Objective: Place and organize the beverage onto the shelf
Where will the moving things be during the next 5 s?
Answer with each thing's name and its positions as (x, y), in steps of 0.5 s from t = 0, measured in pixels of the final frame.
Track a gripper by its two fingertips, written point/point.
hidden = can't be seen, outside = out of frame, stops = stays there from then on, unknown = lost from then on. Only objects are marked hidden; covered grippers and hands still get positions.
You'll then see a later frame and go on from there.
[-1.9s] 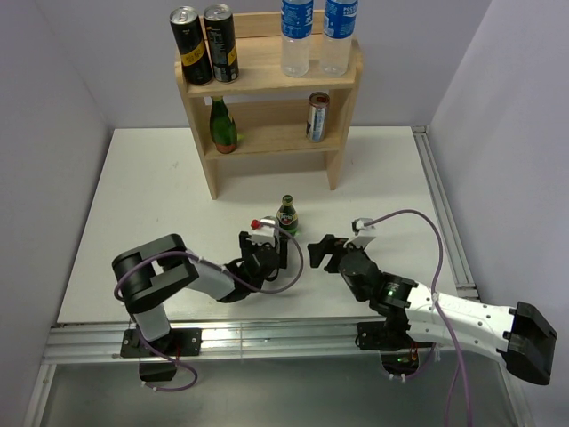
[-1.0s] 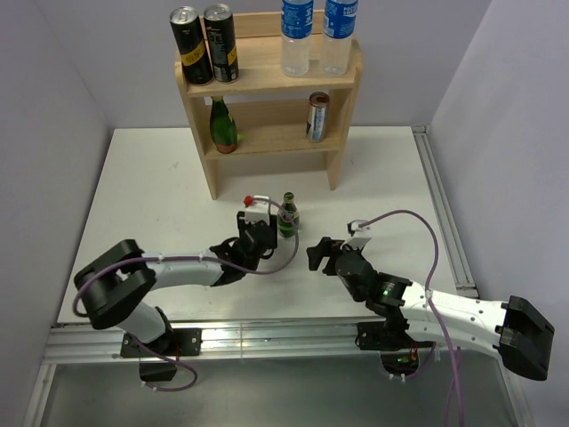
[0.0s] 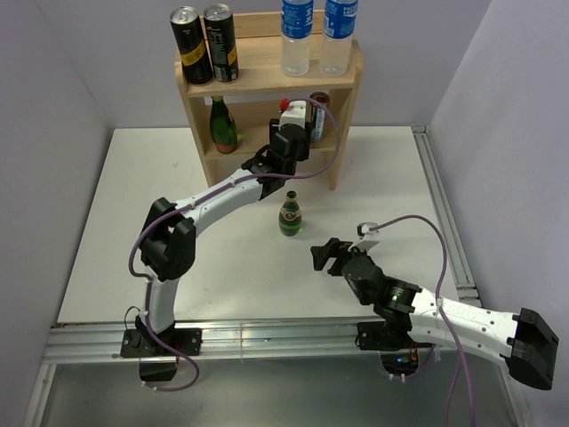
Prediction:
silver and blue can: (317, 117) (319, 117) (324, 117) (331, 117) stops
robot's left gripper: (283, 137)/(301, 139) (287, 128)/(305, 129) (293, 126)/(310, 127) (302, 127)/(319, 129) (294, 127)/(320, 131) (295, 137)/(324, 144) (292, 160)/(322, 169) (237, 177)/(271, 180) (227, 241)/(256, 241) (228, 251)/(256, 251) (232, 250)/(259, 250)
robot's right gripper: (312, 247)/(335, 249) (313, 248)/(336, 249) (312, 249)/(335, 250) (312, 249)/(335, 250) (312, 249)/(335, 250) (312, 249)/(335, 251) (312, 250)/(335, 251) (289, 239)/(315, 235) (270, 233)/(296, 227) (268, 224)/(294, 219) (272, 212)/(297, 210)

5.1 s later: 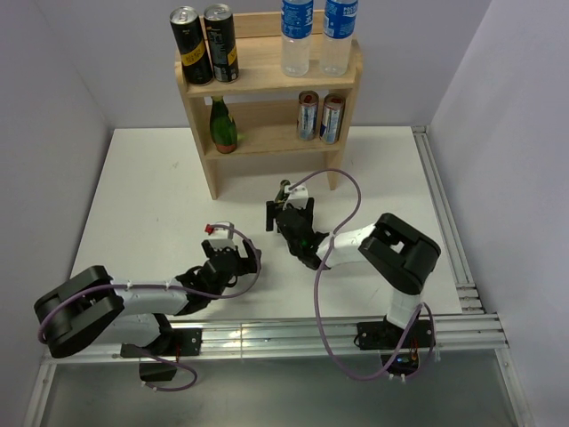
green glass bottle: (284, 206) (284, 205) (284, 202) (282, 199) (281, 199) (277, 192) (266, 165) (256, 130) (254, 126) stops
robot's right gripper: (271, 211)/(297, 209) (272, 205)/(299, 205) (268, 201)/(294, 202) (270, 199)/(292, 200) (270, 200)/(292, 201) (268, 204)/(292, 202) (253, 169)/(279, 165) (239, 130)/(267, 127) (243, 133)/(269, 130) (243, 125)/(269, 123) (242, 126)/(267, 125)

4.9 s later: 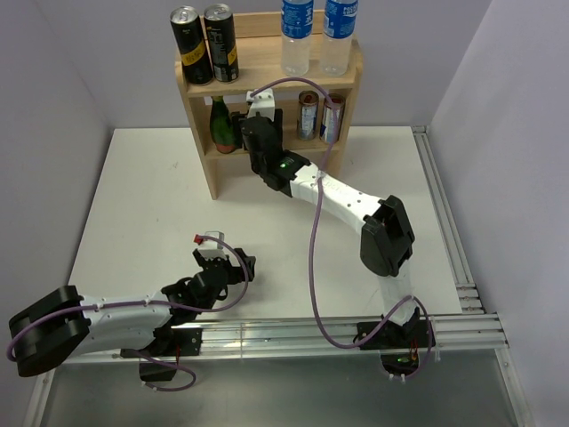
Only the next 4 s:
robot's left gripper: (227, 257)/(254, 257) (227, 257)/(254, 257) (227, 256)/(254, 256) (227, 256)/(254, 256) (227, 256)/(254, 256) (227, 255)/(254, 255) (227, 249)/(254, 249) (189, 218)/(216, 214) (177, 217)/(206, 214)
robot's right gripper: (242, 127)/(268, 125) (237, 121)/(263, 121) (238, 122)/(263, 122) (236, 121)/(267, 121) (238, 125)/(269, 125) (240, 140)/(270, 138) (246, 190)/(279, 184) (337, 215)/(365, 216) (342, 216)/(372, 216)

